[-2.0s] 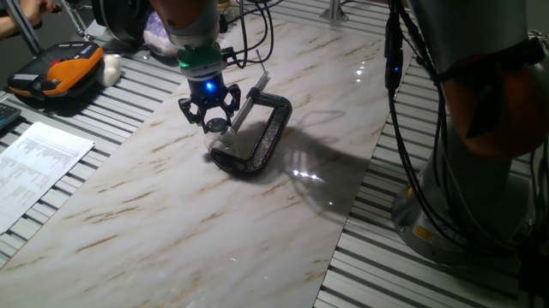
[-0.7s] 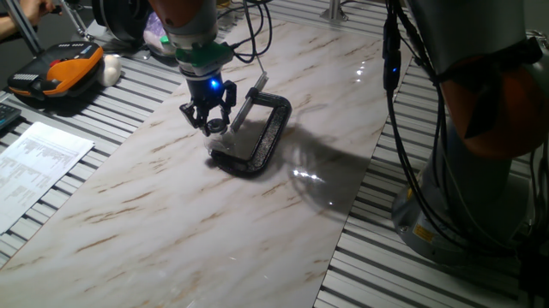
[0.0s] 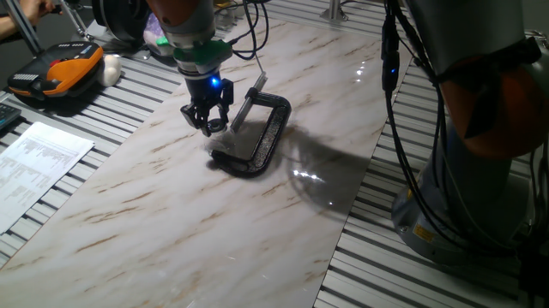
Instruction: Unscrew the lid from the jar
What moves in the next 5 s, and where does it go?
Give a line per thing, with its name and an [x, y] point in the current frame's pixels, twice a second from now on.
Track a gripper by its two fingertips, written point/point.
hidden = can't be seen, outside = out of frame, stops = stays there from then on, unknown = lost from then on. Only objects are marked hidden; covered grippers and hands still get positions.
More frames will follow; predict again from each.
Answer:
gripper: [208, 133]/[223, 122] [208, 134]/[223, 122] [210, 134]/[223, 121] [210, 134]/[222, 122] [209, 134]/[222, 122] [210, 135]/[221, 122] [210, 135]/[220, 122] [210, 136]/[220, 123] [204, 135]/[223, 116] [193, 118]/[219, 99] [200, 114]/[224, 101]

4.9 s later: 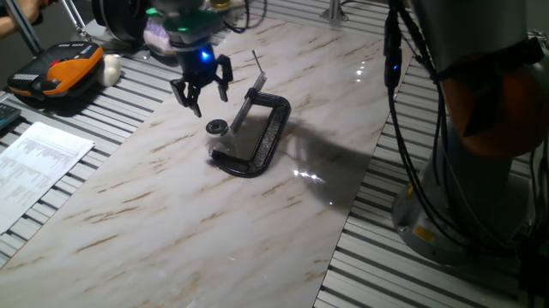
gripper: [199, 113]/[222, 99] [202, 115]/[228, 106] [203, 114]/[231, 108] [203, 113]/[230, 110] [210, 112]/[222, 111] [210, 111]/[222, 112] [208, 110]/[225, 114] [206, 108]/[230, 117] [210, 110]/[231, 122] [209, 112]/[227, 127] [207, 113]/[224, 127]

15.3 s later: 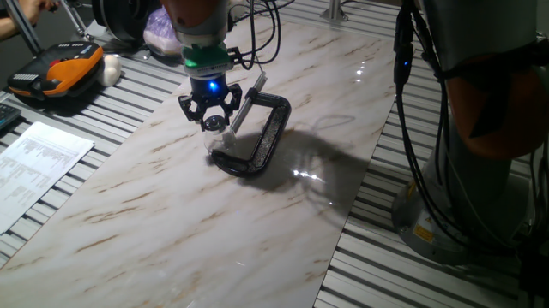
round metal jar lid: [214, 123] [213, 120] [206, 123] [200, 125] [194, 128] [189, 139] [187, 147] [186, 155] [186, 160] [188, 165] [189, 169]
gripper: [204, 128]/[225, 123] [203, 124]/[223, 119] [198, 119]/[219, 115] [192, 121]/[214, 116] [183, 129]/[206, 125] [176, 142]/[199, 138] [175, 151]/[198, 148] [174, 158]/[197, 155] [175, 163]/[197, 161] [176, 169]/[198, 167] [177, 172]/[199, 170]

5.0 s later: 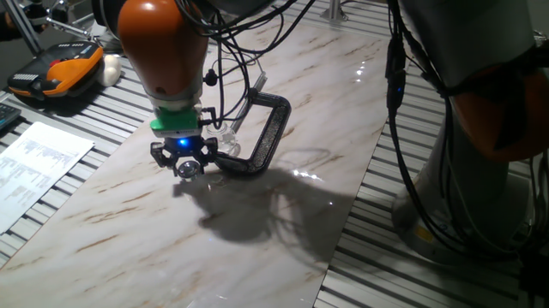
gripper: [177, 172]/[199, 170] [179, 175]/[201, 173] [179, 176]/[201, 175] [180, 177]/[202, 176] [180, 177]/[201, 176] [173, 175]/[207, 174] [171, 169]/[206, 167] [179, 164]/[198, 163] [186, 159]/[190, 158] [187, 148]/[187, 148] [186, 137]/[186, 137]

